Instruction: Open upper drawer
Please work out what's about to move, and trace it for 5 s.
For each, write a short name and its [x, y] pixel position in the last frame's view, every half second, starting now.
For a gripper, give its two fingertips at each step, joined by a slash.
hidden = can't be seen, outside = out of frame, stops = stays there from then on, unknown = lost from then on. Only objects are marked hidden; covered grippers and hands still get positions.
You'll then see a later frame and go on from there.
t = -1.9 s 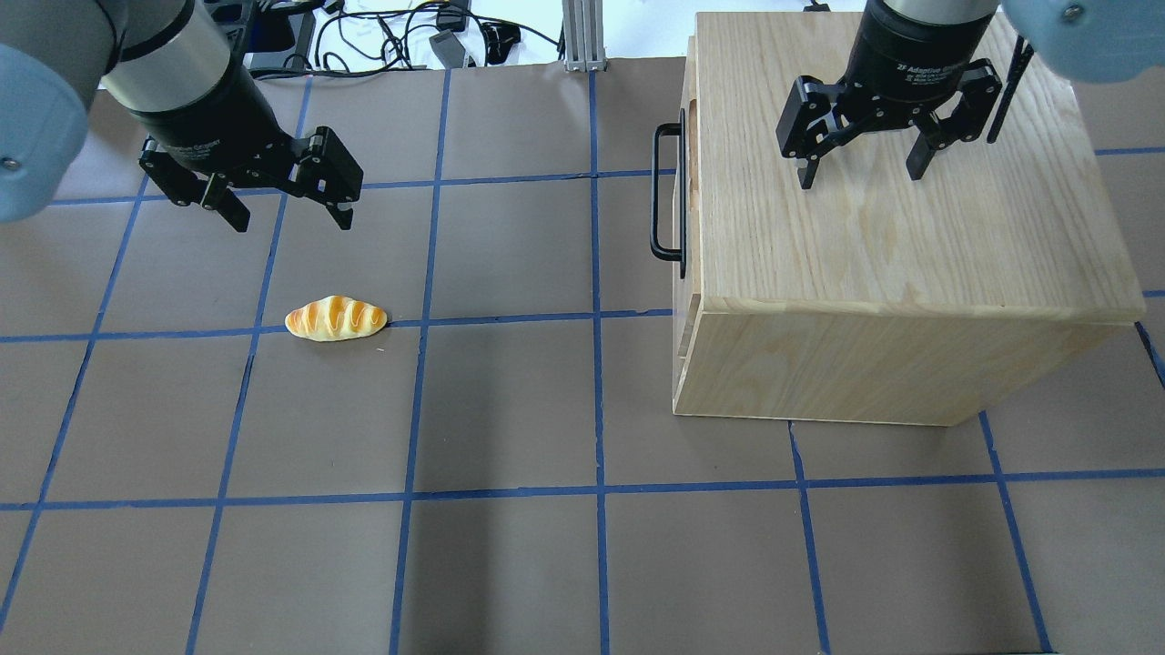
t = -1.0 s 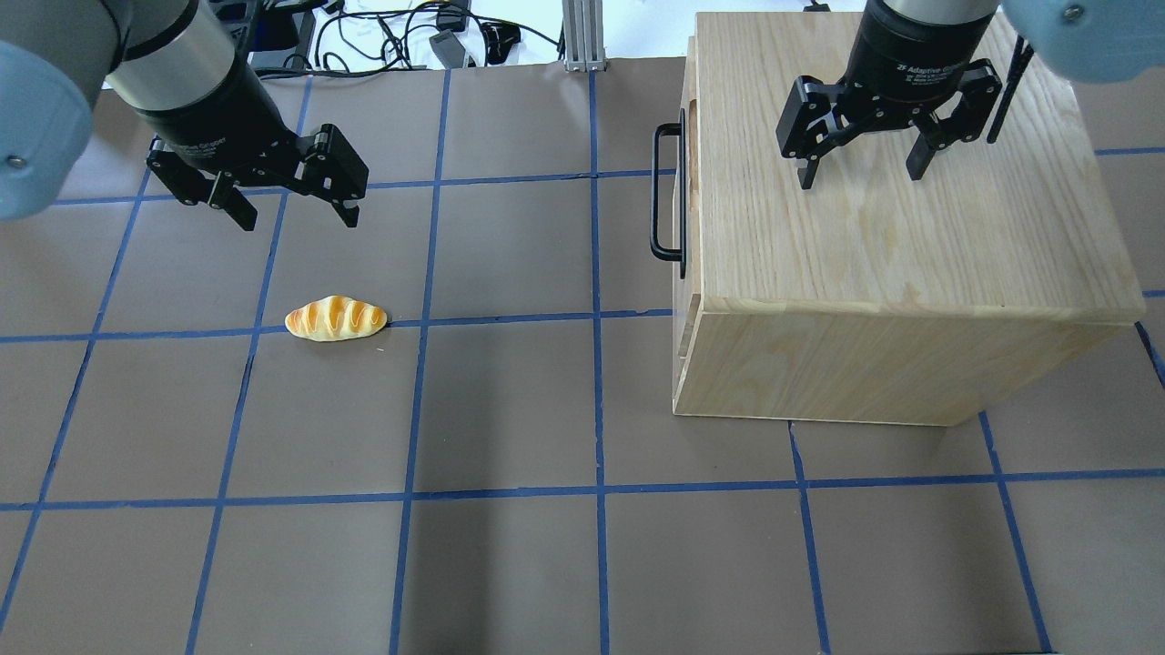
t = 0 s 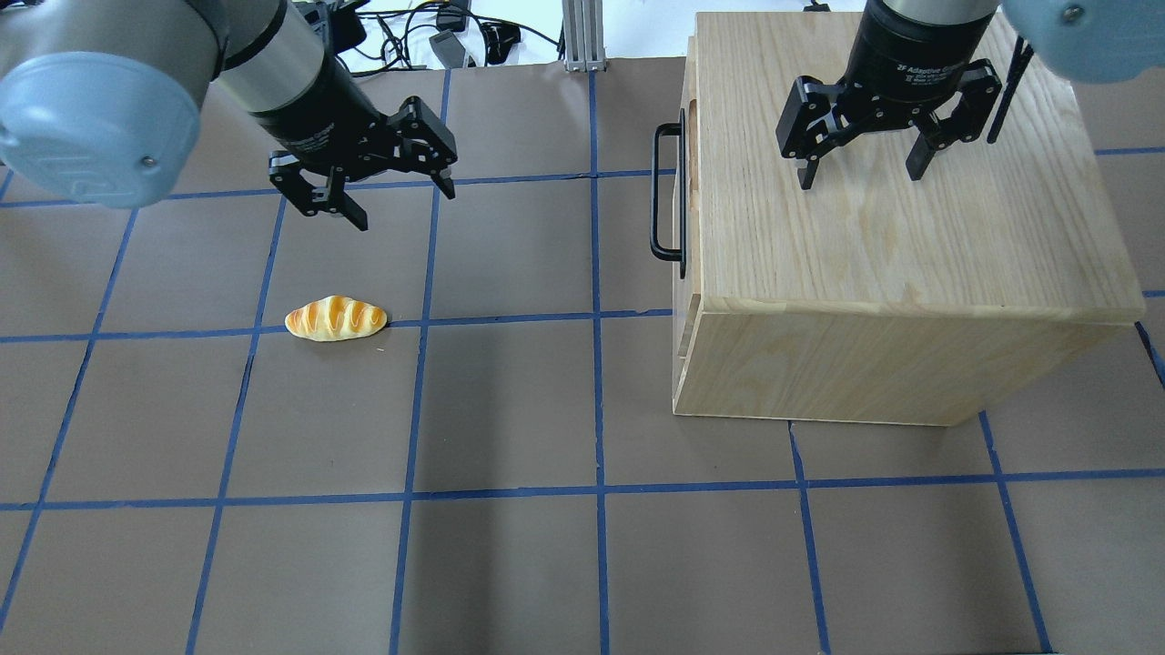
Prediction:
wooden drawer with black handle: [837, 189] [837, 189] [837, 189] [837, 189] [837, 189] [837, 189] [828, 189] [820, 189] [810, 189] [789, 188] [763, 187]
robot's left gripper: [348, 225]/[430, 201] [498, 214]/[570, 174] [597, 219]/[665, 174] [609, 223]/[677, 181] [606, 222]/[674, 183] [604, 229]/[672, 192] [600, 234]/[668, 199] [581, 233]/[650, 206] [569, 229]/[640, 207] [550, 236]/[621, 219] [528, 231]/[598, 212]

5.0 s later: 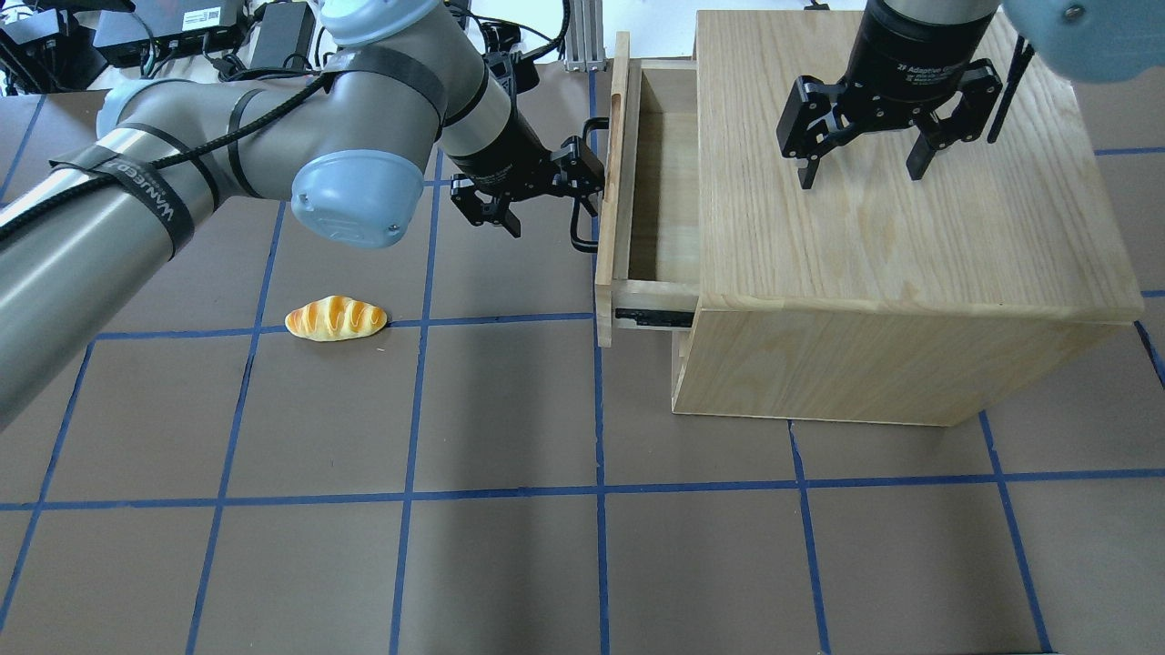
wooden drawer with black handle: [761, 187] [741, 187] [707, 186] [690, 186] [678, 184] stops
robot's left gripper: [526, 231]/[596, 212] [497, 226]/[566, 207] [470, 221]/[538, 202] [453, 220]/[520, 200] [444, 219]/[511, 198] [437, 217]/[503, 196] [439, 218]/[506, 197] [438, 222]/[505, 201] [436, 231]/[503, 209] [444, 234]/[511, 211] [444, 230]/[511, 204]

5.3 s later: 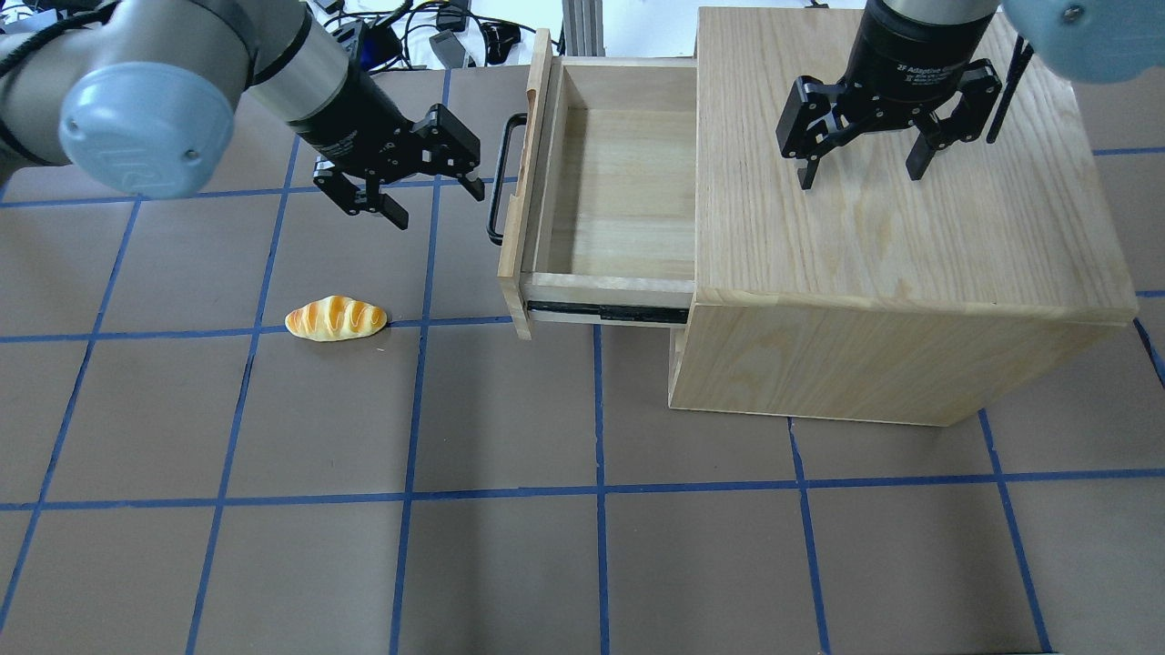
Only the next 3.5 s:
robot's left gripper: [421, 222]/[490, 196] [306, 214]/[385, 200] [204, 212]/[301, 210] [189, 216]/[288, 218] [188, 216]/[287, 218] [190, 214]/[290, 214] [218, 221]/[317, 213] [227, 223]/[326, 214]

